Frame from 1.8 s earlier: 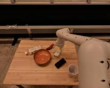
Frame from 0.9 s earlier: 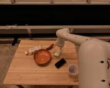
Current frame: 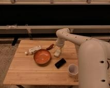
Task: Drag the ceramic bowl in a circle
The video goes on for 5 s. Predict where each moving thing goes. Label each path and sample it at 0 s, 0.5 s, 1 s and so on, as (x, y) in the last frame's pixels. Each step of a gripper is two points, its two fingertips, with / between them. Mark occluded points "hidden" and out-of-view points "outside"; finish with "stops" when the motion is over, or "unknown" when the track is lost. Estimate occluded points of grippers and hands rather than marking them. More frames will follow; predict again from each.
orange ceramic bowl: (42, 57) (42, 57) (42, 57) (42, 57) (42, 57) (42, 57) (43, 57) (36, 63) (35, 68) (42, 62) (48, 57)
robot's right gripper: (61, 54)/(53, 48) (61, 54)/(53, 48) (60, 56)/(51, 51) (57, 60)/(47, 55) (53, 61)/(45, 56) (51, 61)/(48, 59) (49, 60)/(48, 60) (44, 64)/(43, 64) (44, 71)/(43, 71) (49, 68)/(48, 68) (54, 59)/(54, 58)

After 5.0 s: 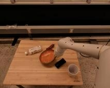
orange ceramic bowl: (48, 57) (45, 55) (37, 61) (33, 70) (37, 69) (46, 61) (46, 56) (40, 60) (32, 66) (38, 65) (42, 61)
robot's right gripper: (54, 59)/(54, 58) (52, 56)/(51, 56) (44, 62)/(44, 62) (40, 71)/(39, 71) (45, 71)/(44, 71) (53, 62)/(53, 62) (54, 58)/(53, 57) (48, 61)/(47, 60) (41, 67)/(40, 67) (45, 68)/(44, 68) (52, 63)/(49, 62)

